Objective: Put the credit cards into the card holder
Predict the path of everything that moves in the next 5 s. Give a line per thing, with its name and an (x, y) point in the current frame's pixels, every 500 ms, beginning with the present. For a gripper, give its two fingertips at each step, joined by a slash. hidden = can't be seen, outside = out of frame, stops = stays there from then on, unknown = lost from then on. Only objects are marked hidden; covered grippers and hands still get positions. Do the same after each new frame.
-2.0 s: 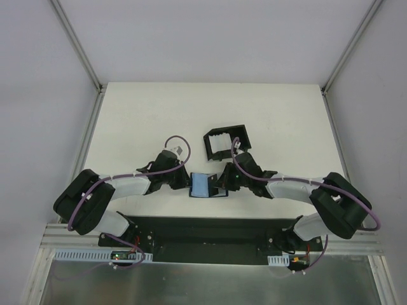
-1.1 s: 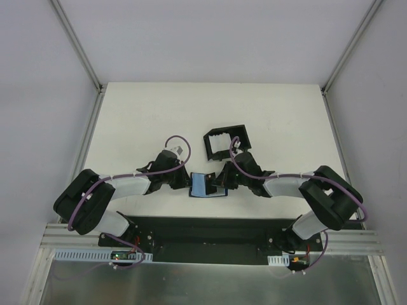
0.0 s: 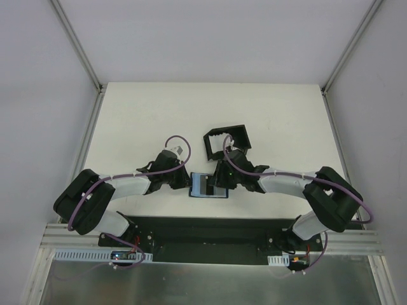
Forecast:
black credit card: (207, 185) (201, 184) (200, 184) (198, 185) stops
robot's right gripper: (210, 183)/(217, 184) (202, 183)/(207, 184) (200, 182)/(207, 183) (219, 157)/(229, 158) (224, 134)/(237, 135) (220, 141)/(234, 143) (219, 141)/(231, 143) (223, 138)/(230, 140) (229, 138)/(230, 138) (233, 138)/(233, 138) (232, 143)/(232, 143)

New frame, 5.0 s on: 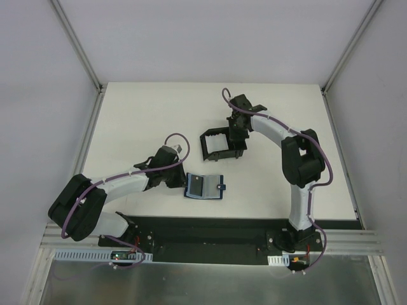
black credit card: (233, 140) (233, 140) (234, 138) (235, 137) (217, 159) (195, 173) (190, 173) (191, 176) (194, 178) (198, 177) (200, 179)
robot's right gripper: (232, 143)/(233, 143) (231, 143)/(232, 143) (233, 141)/(233, 141) (239, 130)/(239, 130) (214, 168)/(214, 168) (196, 171)/(196, 171) (192, 171)/(192, 171) (193, 174)/(193, 174) (196, 175)/(196, 175) (200, 174)/(200, 174) (201, 176)/(201, 176)

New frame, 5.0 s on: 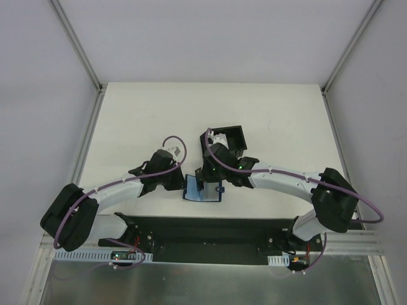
black credit card: (200, 179) (205, 180) (207, 182) (208, 191) (207, 190) (206, 188) (204, 188) (204, 188) (200, 188) stops
robot's right gripper: (201, 176)/(201, 176) (207, 178)/(207, 178) (210, 177)/(210, 177) (205, 186)/(205, 186) (210, 187)/(210, 187) (209, 186)/(209, 186) (205, 186)/(205, 186) (208, 182)/(217, 184) (199, 186)/(206, 187) (198, 182)/(207, 183) (215, 133)/(230, 134)

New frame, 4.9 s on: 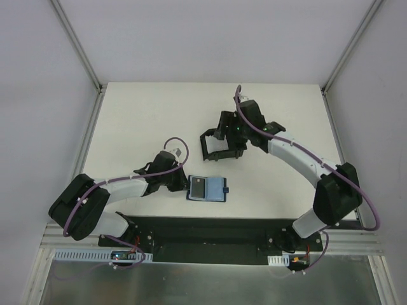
black credit card: hidden hidden hidden hidden hidden (226, 138) (232, 140) (230, 175) (224, 182) (223, 182) (220, 183)
robot's right gripper: (215, 136)/(229, 137) (215, 142)/(232, 143) (212, 144)/(229, 146) (215, 140)/(226, 142) (219, 141)/(225, 142) (226, 139)/(226, 139) (234, 132)/(234, 132) (234, 168)/(234, 168) (223, 181)/(223, 181) (225, 181)/(225, 181) (221, 183)/(221, 183)

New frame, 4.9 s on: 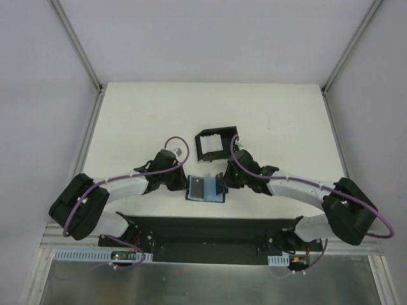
black credit card: (219, 184) (225, 182) (213, 185) (208, 187) (208, 187) (207, 187) (208, 187) (209, 187) (205, 187) stops
robot's right gripper: (221, 183)/(221, 183) (226, 180)/(226, 180) (210, 181)/(210, 181) (209, 186)/(209, 186) (210, 187)/(210, 187) (209, 188)/(209, 188) (210, 187)/(210, 187) (212, 188)/(212, 188) (206, 187)/(207, 187) (206, 187)/(213, 188) (201, 188)/(208, 189)

